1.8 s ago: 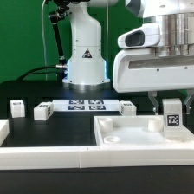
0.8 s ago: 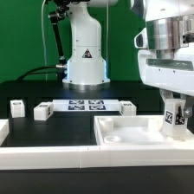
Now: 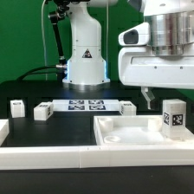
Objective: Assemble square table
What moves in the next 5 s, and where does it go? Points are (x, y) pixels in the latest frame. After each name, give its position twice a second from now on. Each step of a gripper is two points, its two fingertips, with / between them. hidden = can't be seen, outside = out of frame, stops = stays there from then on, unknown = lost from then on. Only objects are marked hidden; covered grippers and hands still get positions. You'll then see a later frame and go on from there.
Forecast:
gripper: (158, 110)/(192, 113) (154, 112)/(192, 111) (155, 114)/(191, 110) (165, 113)/(181, 111) (166, 112)/(182, 113) (169, 111)/(181, 114) (170, 110)/(179, 114) (160, 109)/(189, 115) (155, 111)/(192, 113) (158, 113)/(192, 111) (165, 114)/(187, 111)

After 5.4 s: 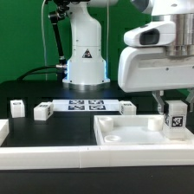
gripper: (168, 113)/(183, 112) (167, 112)/(184, 114) (168, 111)/(180, 115) (165, 110)/(184, 116) (158, 111)/(192, 114) (160, 113)/outside (159, 116)/(192, 112) (167, 115)/(184, 113) (167, 114)/(184, 114) (168, 113)/(181, 116) (170, 112)/(180, 116)

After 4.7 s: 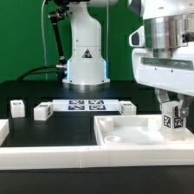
gripper: (169, 112)/(180, 116) (167, 111)/(183, 117) (160, 112)/(192, 116) (159, 114)/outside (158, 116)/(192, 113) (165, 116)/(185, 114) (166, 115)/(183, 115) (168, 114)/(182, 116) (171, 113)/(181, 117) (166, 111)/(188, 119) (160, 113)/outside

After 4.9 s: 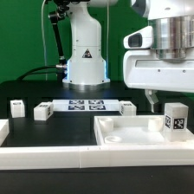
white table leg: (176, 122) (176, 122) (176, 122) (175, 122) (169, 122) (161, 122) (153, 121) (154, 122) stops
white square tabletop: (140, 134) (140, 134) (140, 134) (140, 134) (135, 132) (129, 131) (123, 129) (124, 131) (124, 132) stops
gripper: (161, 113)/outside (161, 114)/outside (160, 116)/outside (166, 117)/(187, 115) (165, 116)/(181, 116) (155, 115)/(170, 117) (148, 113)/(163, 117) (141, 112)/(172, 119) (143, 107)/(179, 112) (145, 107)/(180, 112) (146, 107)/(179, 110)

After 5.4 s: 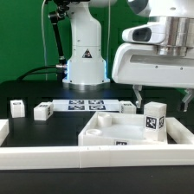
gripper: (145, 108)/(179, 110) (129, 102)/(159, 103) (126, 101)/(154, 101) (116, 99)/(141, 98) (113, 100)/(139, 99) (118, 100)/(143, 99) (118, 101)/(143, 99) (125, 100)/(150, 97) (112, 103)/(136, 102) (112, 104)/(136, 104) (115, 108)/(139, 108)

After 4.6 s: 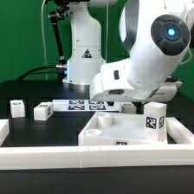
white table leg: (128, 109) (128, 109) (127, 109) (123, 104) (118, 94) (112, 86) (108, 83) (103, 81) (95, 84) (86, 88) (93, 93)
gripper: (113, 105)/(137, 104) (116, 108)/(140, 108) (118, 108)/(138, 109) (122, 108)/(133, 108) (112, 91)/(124, 91) (109, 87)/(121, 87) (100, 71)/(113, 70) (97, 71)/(110, 70) (89, 64)/(103, 65) (76, 69)/(90, 71) (91, 83)/(106, 84)

